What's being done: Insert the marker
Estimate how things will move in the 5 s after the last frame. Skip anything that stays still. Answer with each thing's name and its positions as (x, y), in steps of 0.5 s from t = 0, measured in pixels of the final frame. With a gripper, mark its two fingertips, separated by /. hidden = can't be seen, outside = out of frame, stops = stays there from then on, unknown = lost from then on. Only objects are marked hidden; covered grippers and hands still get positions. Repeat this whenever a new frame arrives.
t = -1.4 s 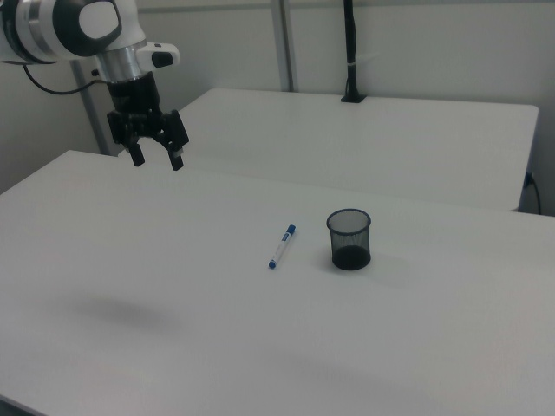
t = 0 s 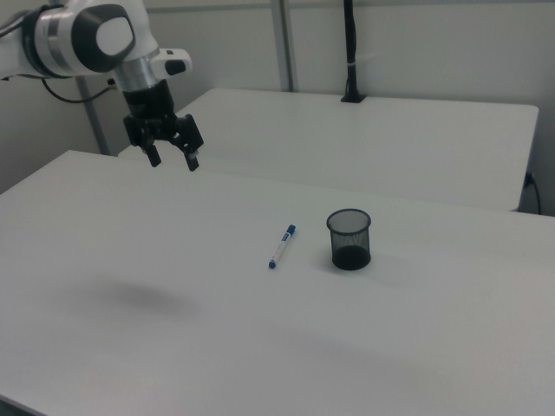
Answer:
blue and white marker: (282, 247) (282, 247) (282, 247) (282, 247) (282, 247) (282, 247) (280, 247) (278, 240) (296, 209) (313, 177) (335, 177)
gripper: (195, 169)/(160, 165) (234, 179)/(199, 176) (269, 201)/(235, 198) (282, 221)/(251, 217) (288, 228)/(267, 224) (298, 231)/(278, 229) (294, 234)/(282, 233) (290, 234)/(284, 233) (293, 200)/(287, 199) (323, 163)/(317, 162) (359, 150)/(353, 148)

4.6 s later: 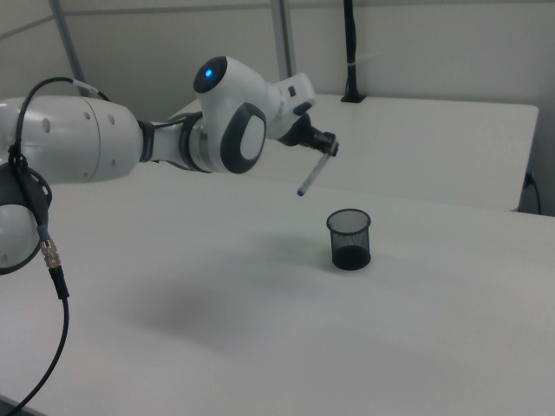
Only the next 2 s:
blue and white marker: (318, 169) (342, 181) (352, 195) (352, 210) (353, 226)
gripper: (334, 153)/(328, 152) (363, 158)/(357, 156) (367, 174)/(361, 172) (379, 184)/(356, 178) (360, 182)/(328, 174)

